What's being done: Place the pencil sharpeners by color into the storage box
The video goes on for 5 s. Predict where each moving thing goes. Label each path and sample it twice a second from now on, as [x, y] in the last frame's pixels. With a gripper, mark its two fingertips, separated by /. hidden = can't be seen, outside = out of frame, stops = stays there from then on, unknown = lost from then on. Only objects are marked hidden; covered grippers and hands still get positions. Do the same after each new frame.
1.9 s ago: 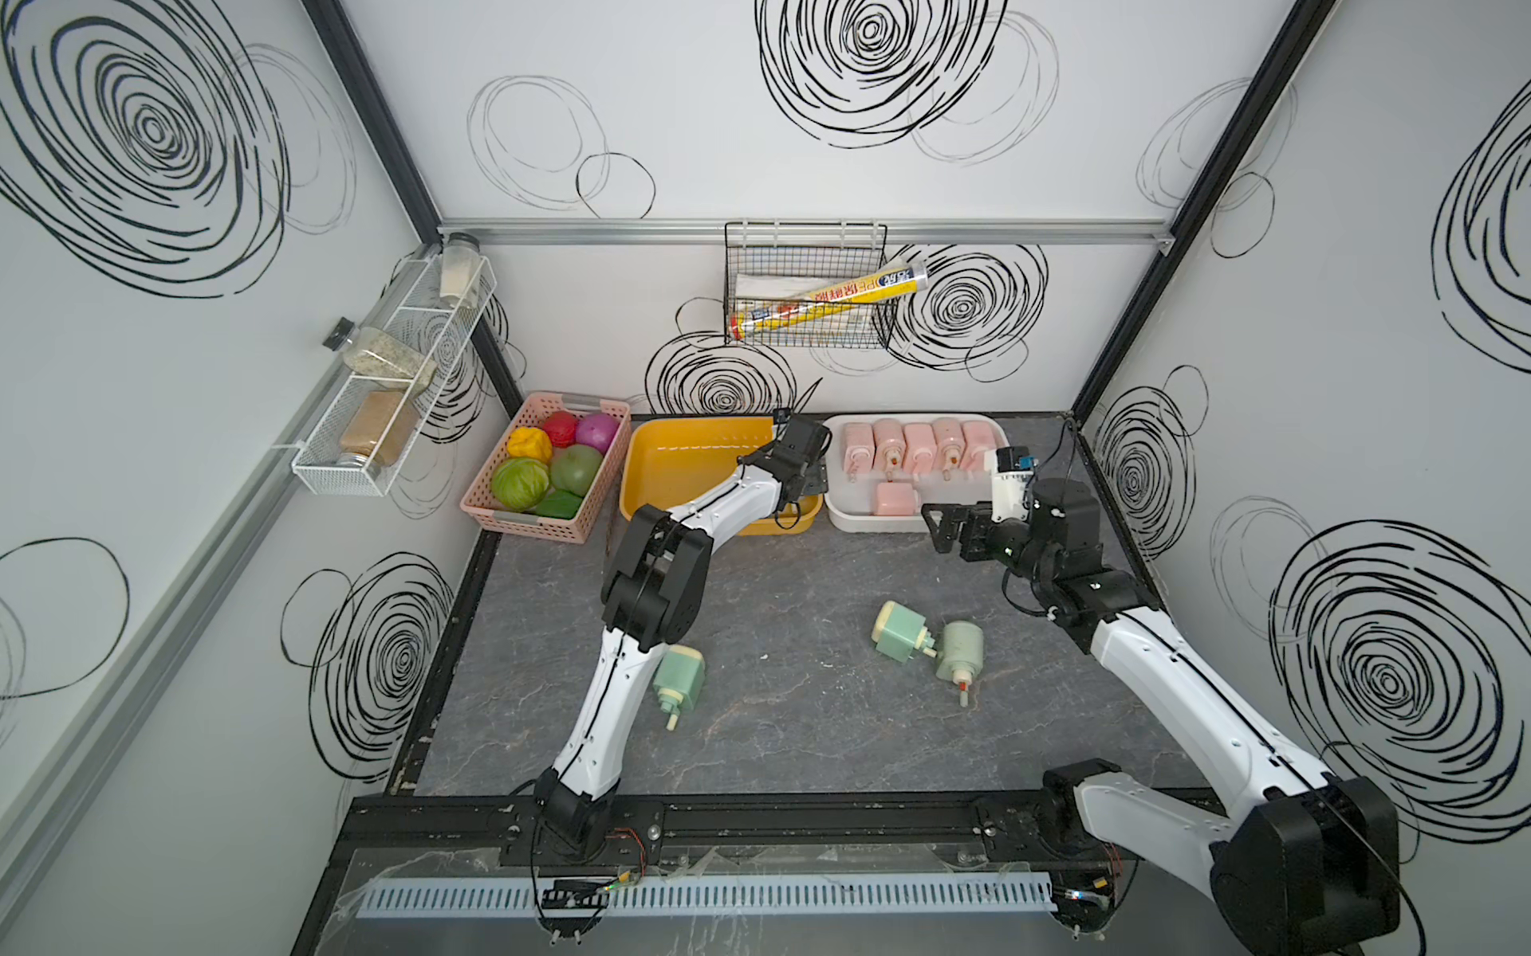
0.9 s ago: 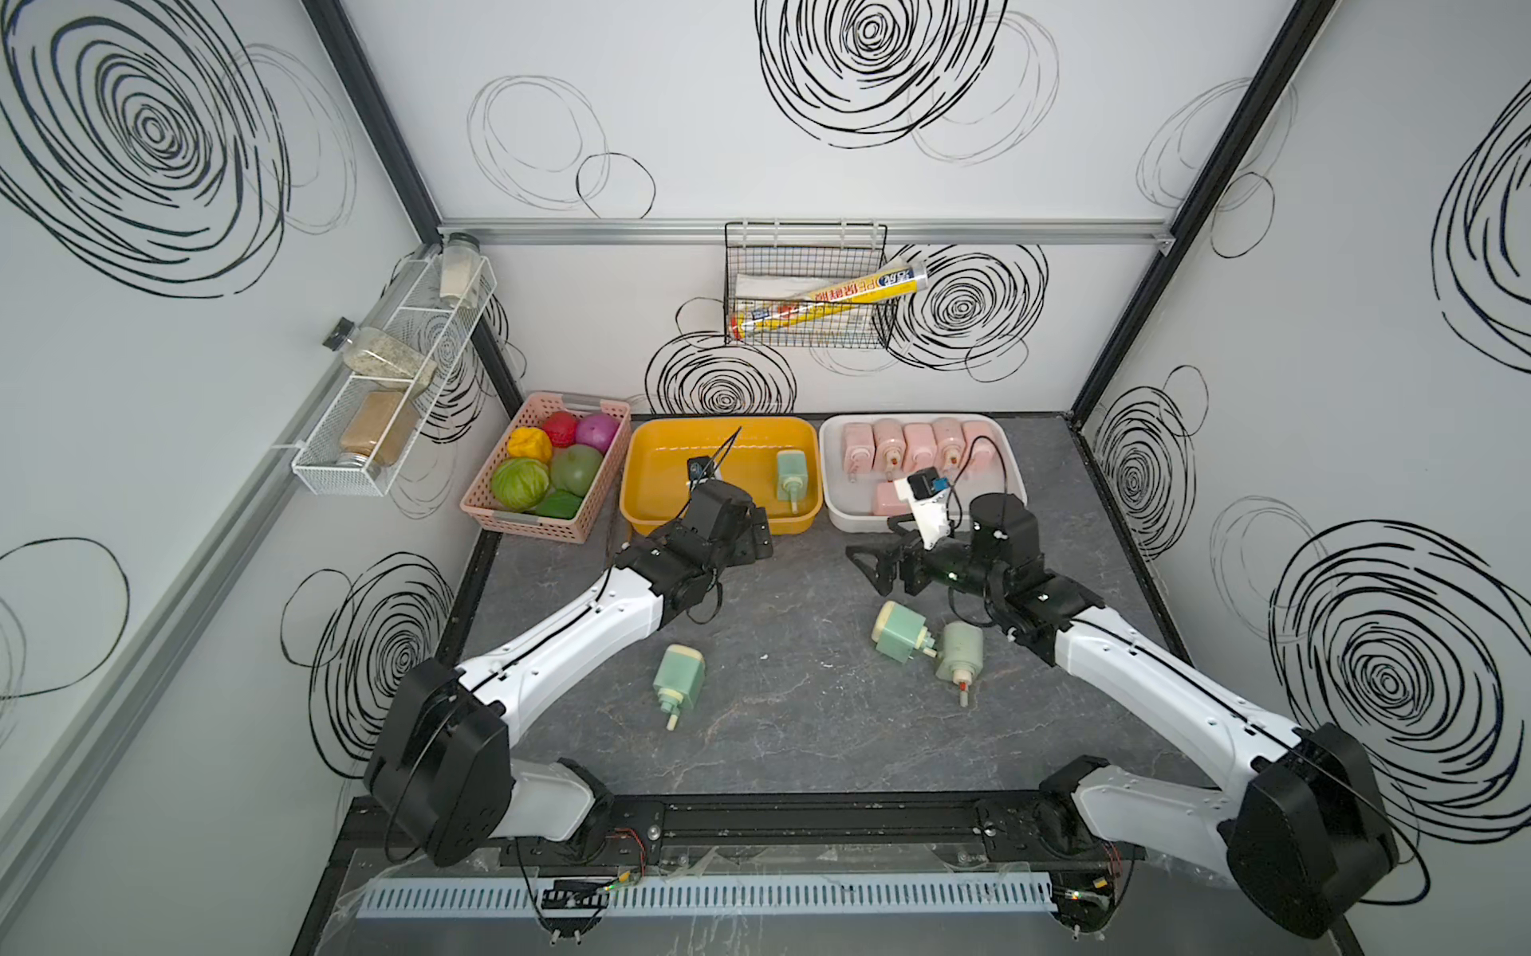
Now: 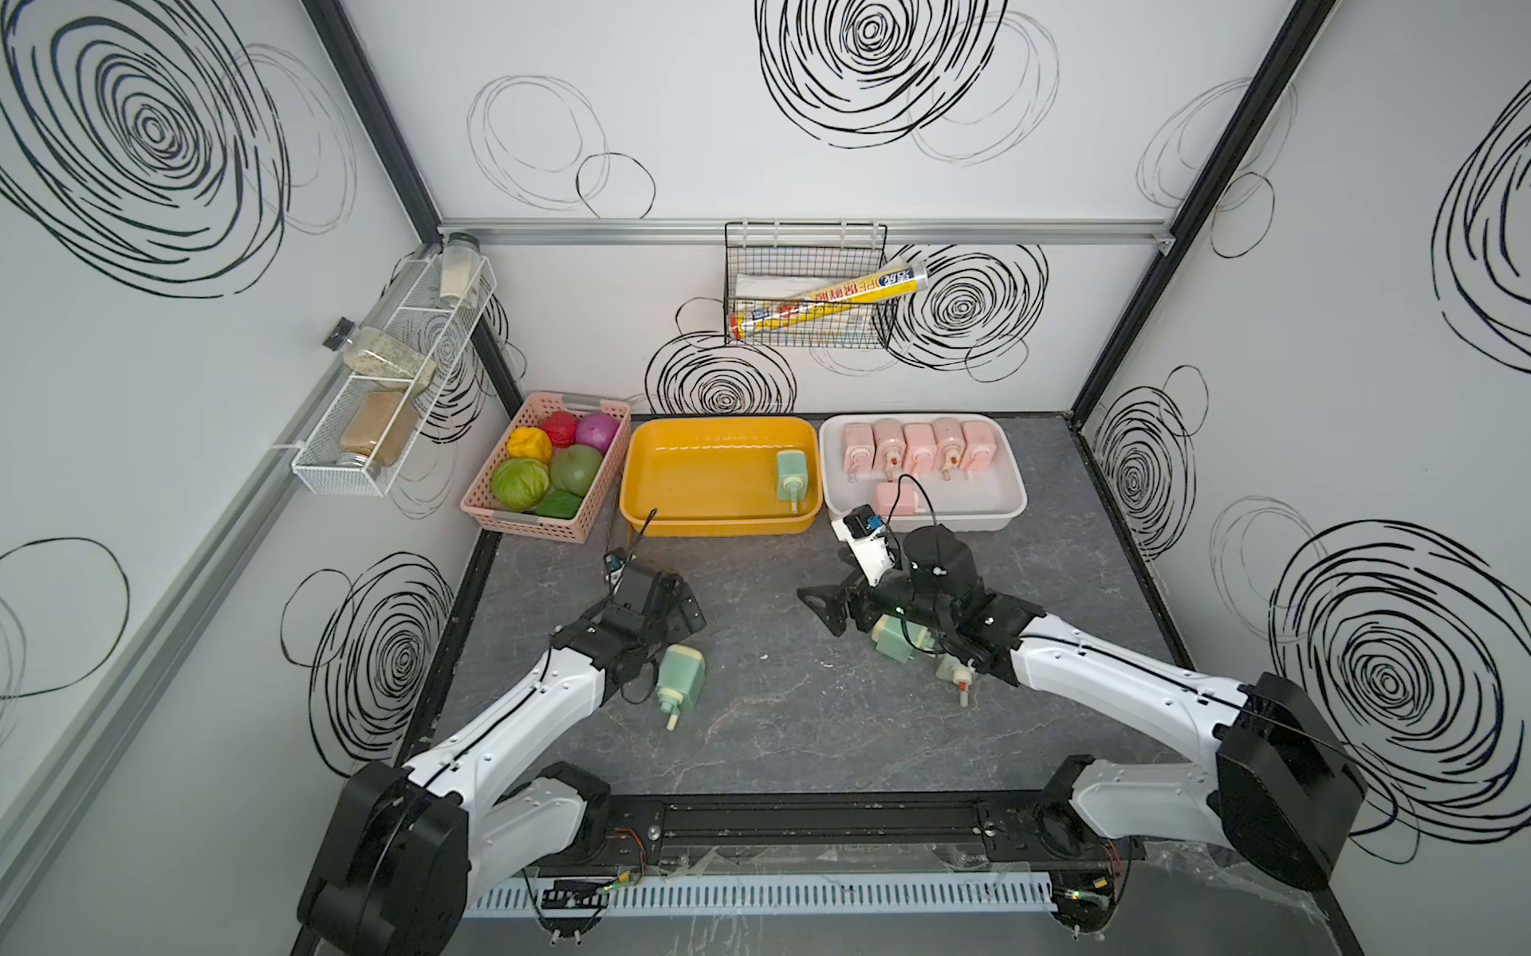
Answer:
mint green pencil sharpener: [679, 681] [682, 684] [687, 691] [691, 695] hidden hidden hidden [696, 648] [713, 601] [730, 554] hidden
left gripper: [653, 619]/[696, 614] [663, 643]/[708, 638] [670, 662]/[715, 655] [675, 684]/[722, 679] [677, 698]/[725, 700] [683, 702]/[723, 706] [686, 700]/[724, 705] [682, 662]/[721, 668] [695, 596]/[733, 603] [714, 534]/[752, 541] [720, 491]/[758, 495]
right gripper: [797, 593]/[835, 633] [797, 586]/[832, 629] [794, 583]/[828, 626] [789, 581]/[825, 621] [787, 576]/[820, 619] [785, 574]/[819, 615] [785, 574]/[818, 614] [787, 571]/[818, 611] [803, 560]/[829, 600] [822, 556]/[846, 595] [836, 564]/[862, 605]

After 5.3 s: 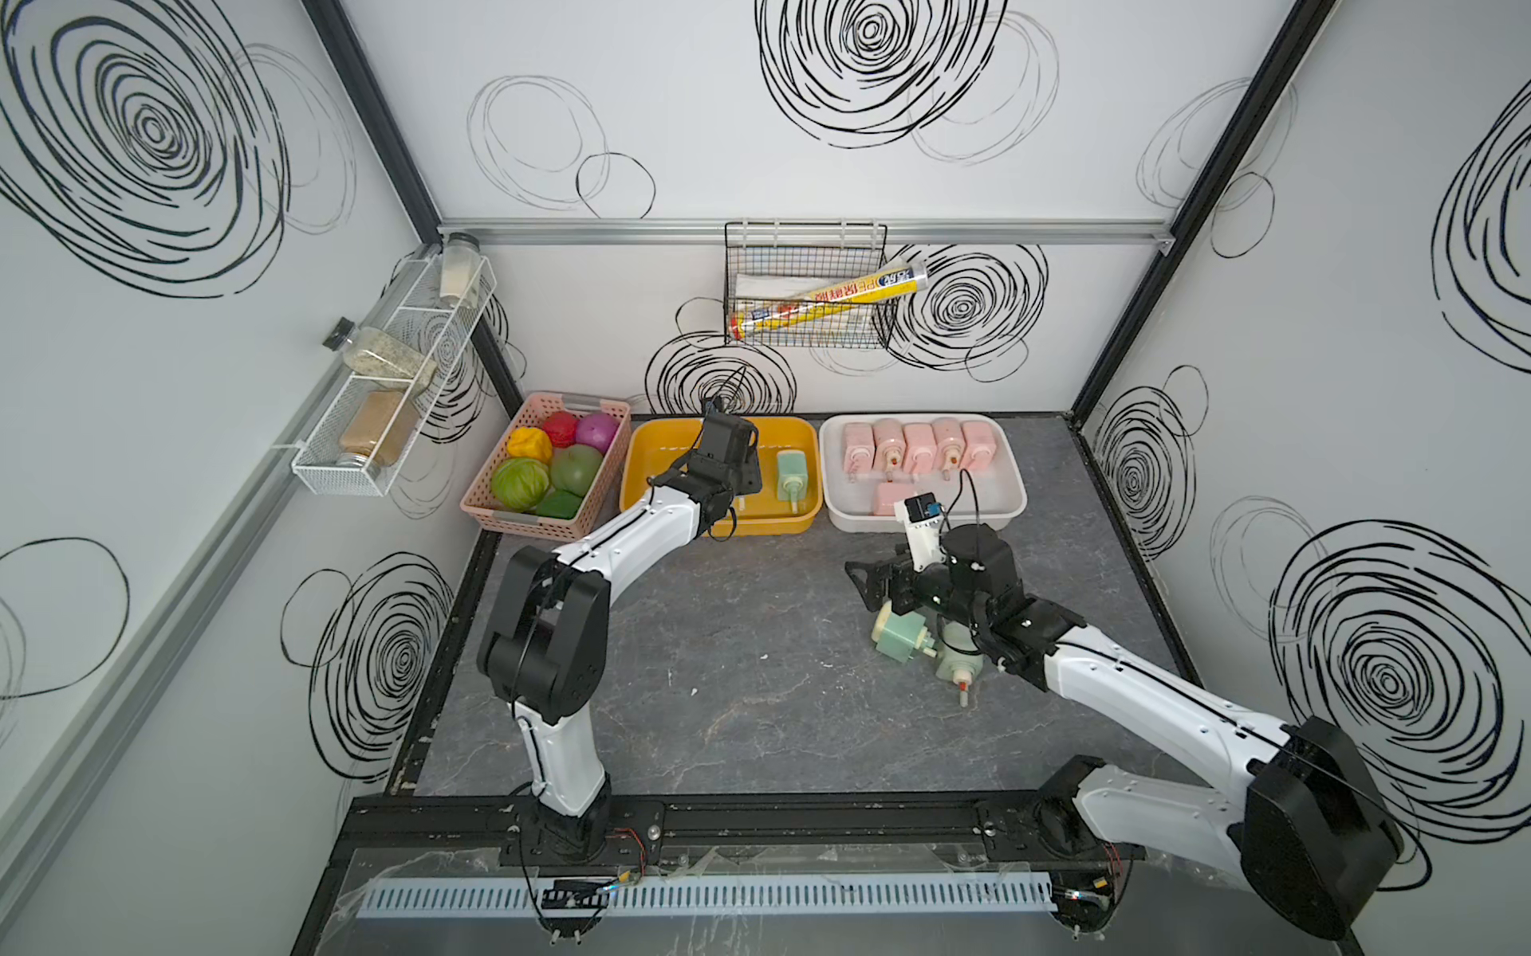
left gripper: [720, 476]/[758, 480] [726, 475]/[765, 480] [733, 474]/[771, 479] [739, 473]/[777, 478] [743, 474]/[781, 479] [746, 476]/[785, 480] [740, 460]/[789, 465] [735, 466]/[786, 471] [747, 544]/[795, 552] [746, 620]/[796, 629] [753, 650]/[801, 662]
right gripper: [844, 564]/[871, 607] [852, 561]/[879, 605] [860, 558]/[887, 602] [868, 554]/[895, 600] [871, 557]/[897, 603] [873, 559]/[899, 607] [871, 565]/[898, 613] [871, 591]/[893, 631] [867, 610]/[889, 643] [866, 626]/[886, 657] [866, 634]/[885, 664]

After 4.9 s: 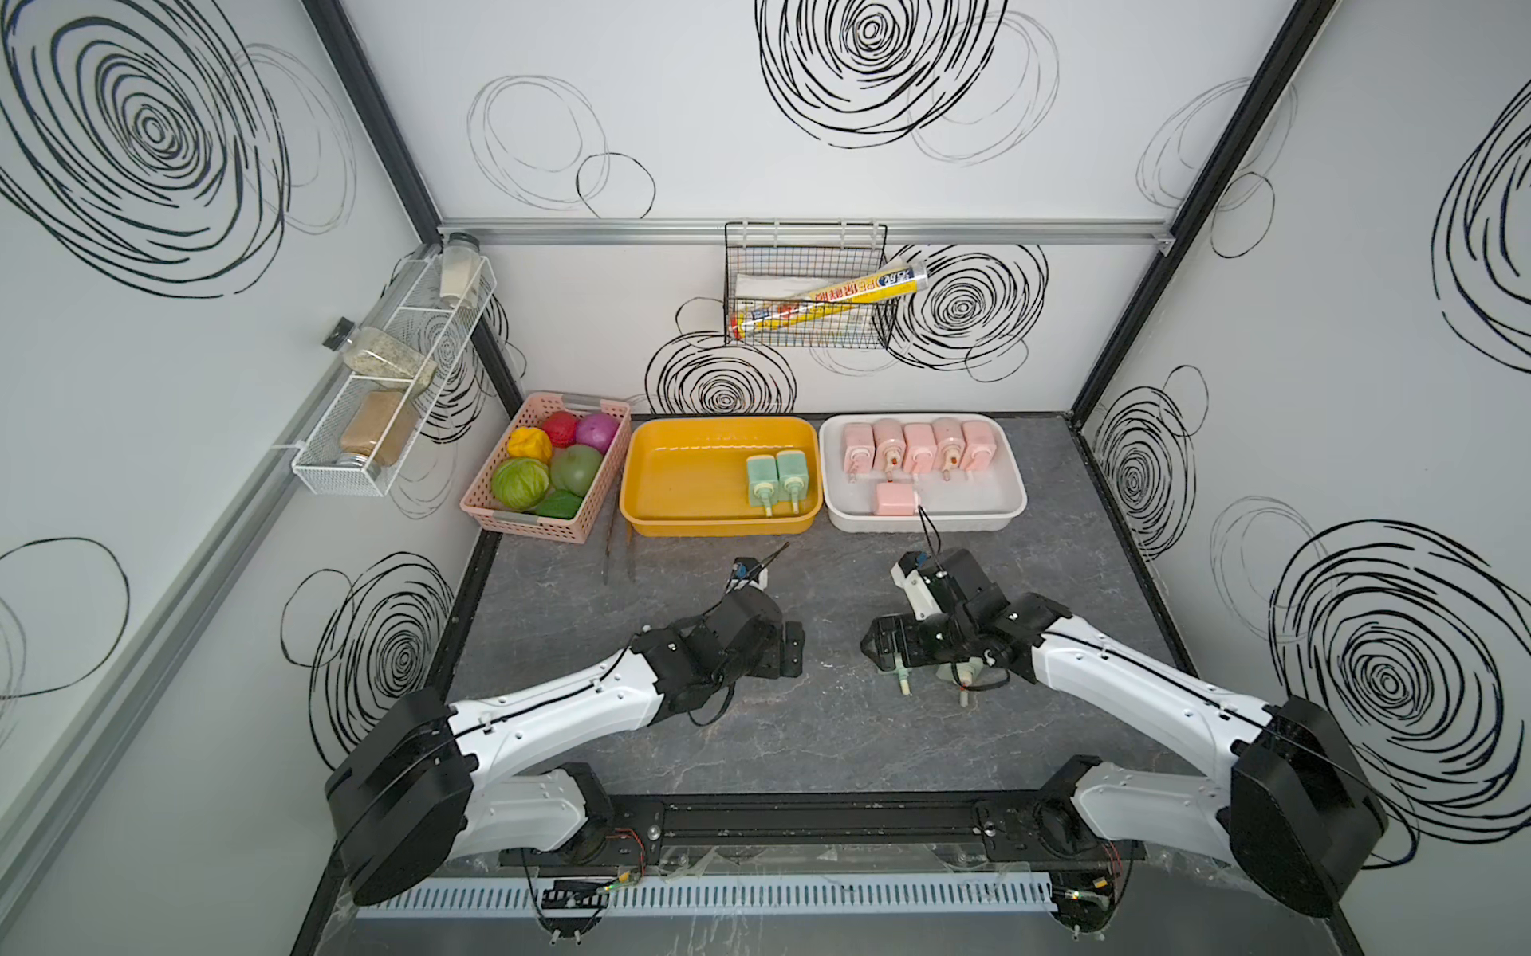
mint green pencil sharpener: [897, 652] [886, 656] [880, 657] hidden hidden hidden hidden hidden hidden hidden [706, 468]
left gripper: [746, 645]/[794, 655] [782, 669]/[827, 689] [820, 674]/[864, 702] [861, 660]/[907, 691] [871, 658]/[912, 686] [882, 656]/[917, 682] [876, 648]/[908, 671] [808, 613]/[841, 630] [737, 572]/[772, 582] [693, 513]/[729, 519] [688, 473]/[726, 474]
right gripper: [864, 638]/[883, 667] [878, 619]/[895, 653] [897, 606]/[911, 641] [921, 597]/[931, 633] [926, 602]/[934, 638] [931, 606]/[937, 642] [931, 606]/[937, 643] [908, 587]/[922, 630] [888, 570]/[908, 618] stops

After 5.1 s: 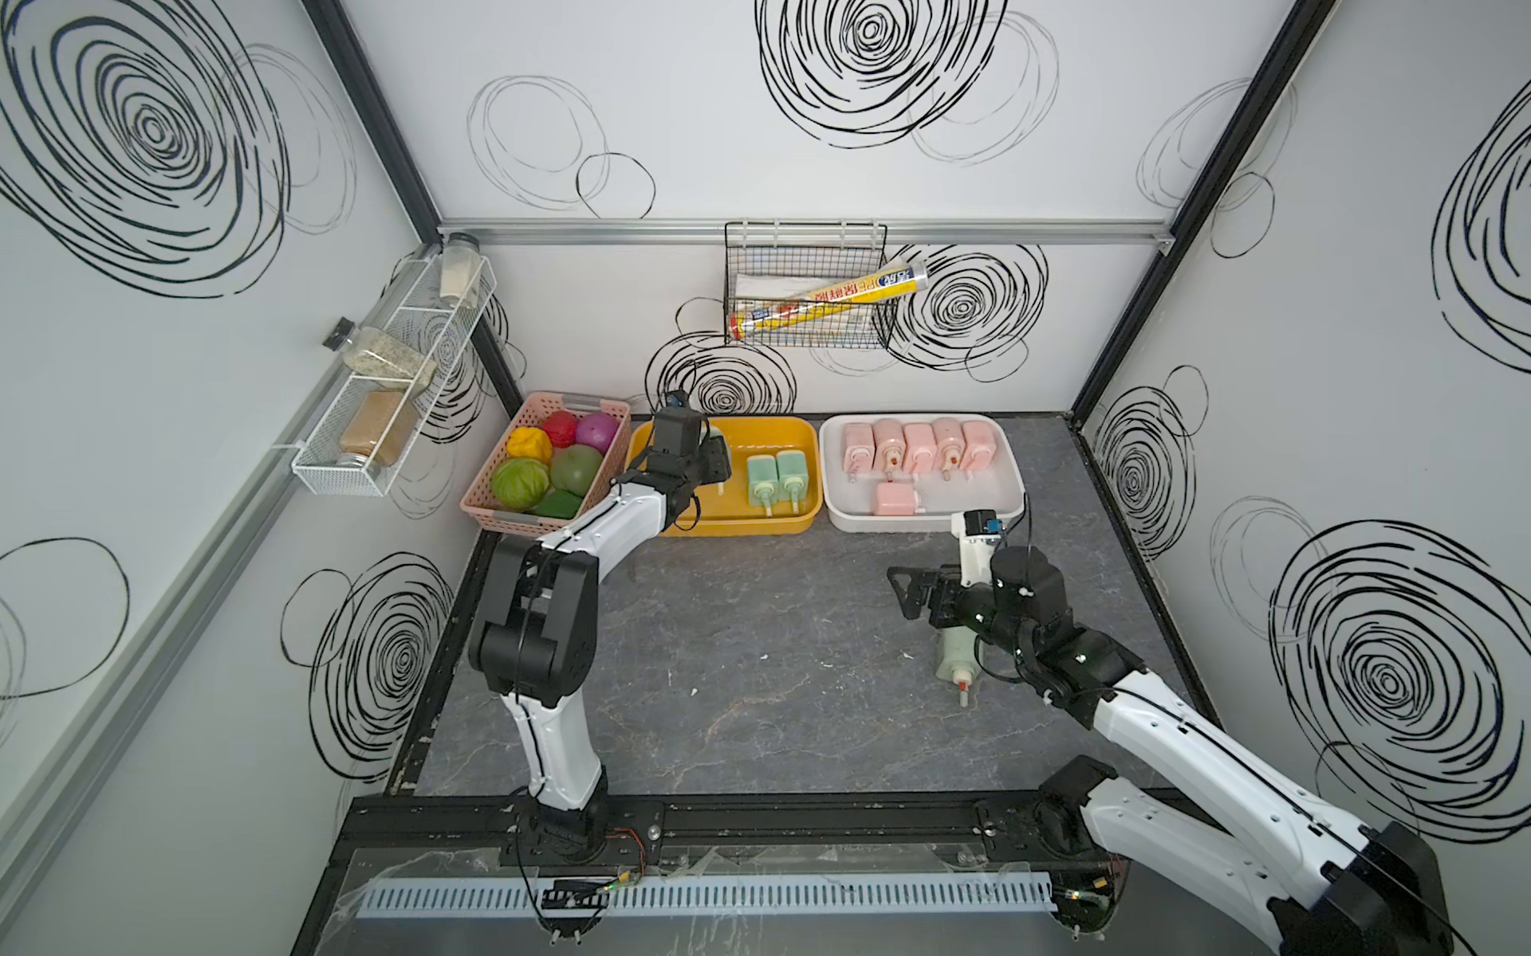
pale green pencil sharpener: [962, 657] [962, 657] [962, 657] [962, 657] [962, 657] [962, 657] [962, 657] [962, 655] [935, 661] [880, 651] [849, 650]
left gripper: [689, 466]/[727, 466] [698, 473]/[737, 473] [703, 471]/[745, 471] [707, 468]/[754, 468] [711, 464]/[762, 464] [734, 483]/[785, 488] [753, 532]/[802, 540] [761, 572]/[809, 580] [757, 588]/[805, 595] [735, 613]/[783, 620] [746, 661]/[792, 676]
right gripper: [888, 569]/[907, 614] [892, 569]/[909, 617] [902, 571]/[916, 616] [911, 574]/[923, 615] [920, 578]/[929, 616] [935, 589]/[936, 626] [945, 599]/[943, 635] [947, 600]/[943, 636] [926, 606]/[920, 641] [871, 599]/[864, 635] [837, 598]/[830, 634]

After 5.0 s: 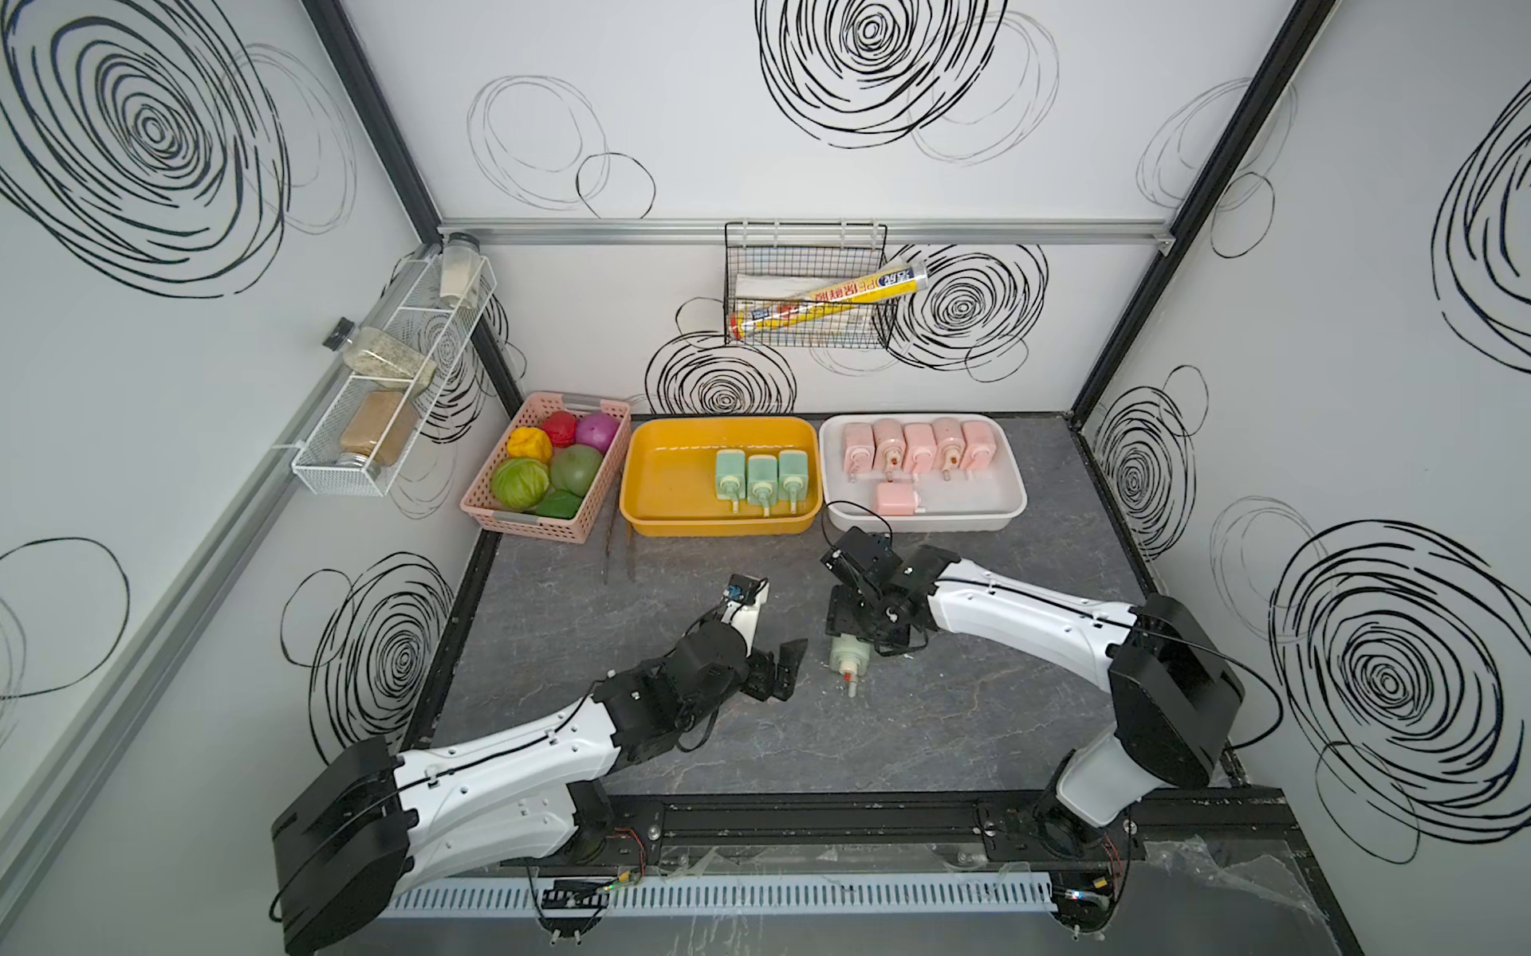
pale green pencil sharpener: [849, 650] [852, 648] [852, 648] hidden hidden hidden hidden hidden hidden hidden [670, 473]
left gripper: [744, 660]/[789, 674] [777, 684]/[823, 705] [808, 663]/[855, 684] [833, 654]/[879, 679] [857, 651]/[892, 675] [864, 649]/[895, 673] [864, 648]/[895, 672] [812, 603]/[846, 623] [724, 533]/[760, 541] [665, 473]/[703, 473] [654, 471]/[692, 469]
right gripper: [837, 600]/[830, 636] [837, 571]/[830, 609] [884, 566]/[881, 606] [929, 569]/[924, 612] [937, 573]/[934, 618] [932, 576]/[930, 622] [922, 578]/[924, 622] [905, 567]/[910, 612] [898, 562]/[900, 607] stops

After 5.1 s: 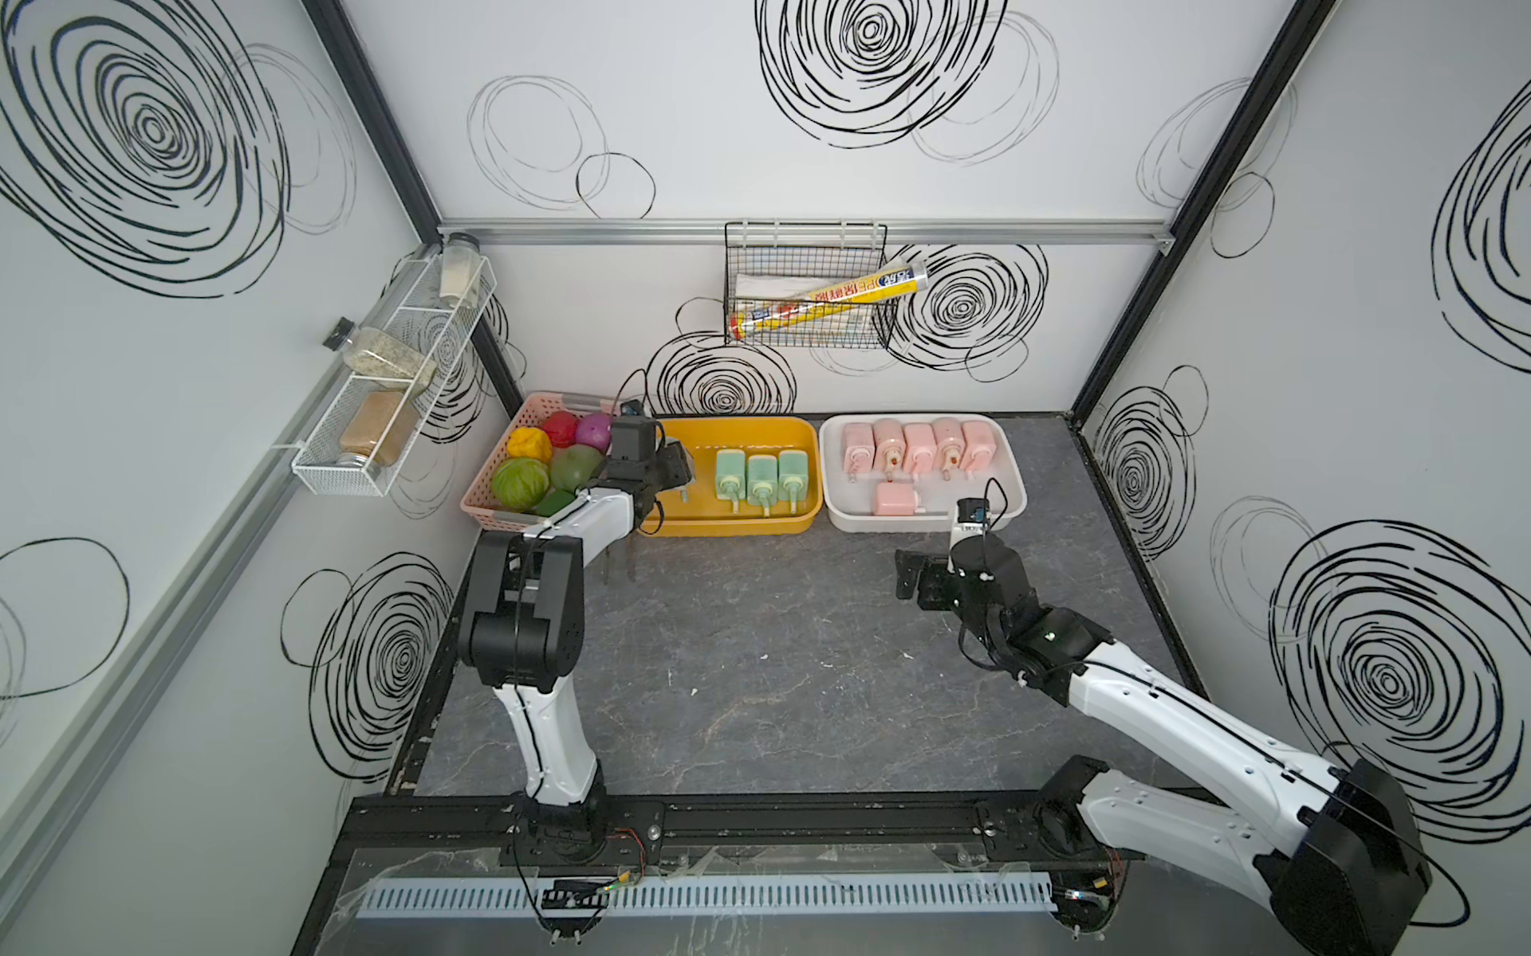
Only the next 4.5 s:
pale green pencil sharpener: [670, 473] [696, 473] stops
left gripper: [651, 471]/[689, 468] [677, 473]/[715, 471] [679, 476]/[718, 473] [676, 469]/[723, 466] [659, 479]/[706, 474] [638, 507]/[684, 502] [620, 538]/[667, 538] [617, 564]/[665, 566] stops
right gripper: [897, 552]/[899, 597] [897, 552]/[899, 597] [904, 550]/[907, 597] [909, 551]/[910, 599] [953, 533]/[944, 578] [981, 526]/[969, 566] [982, 534]/[975, 571] [978, 547]/[976, 588] stops

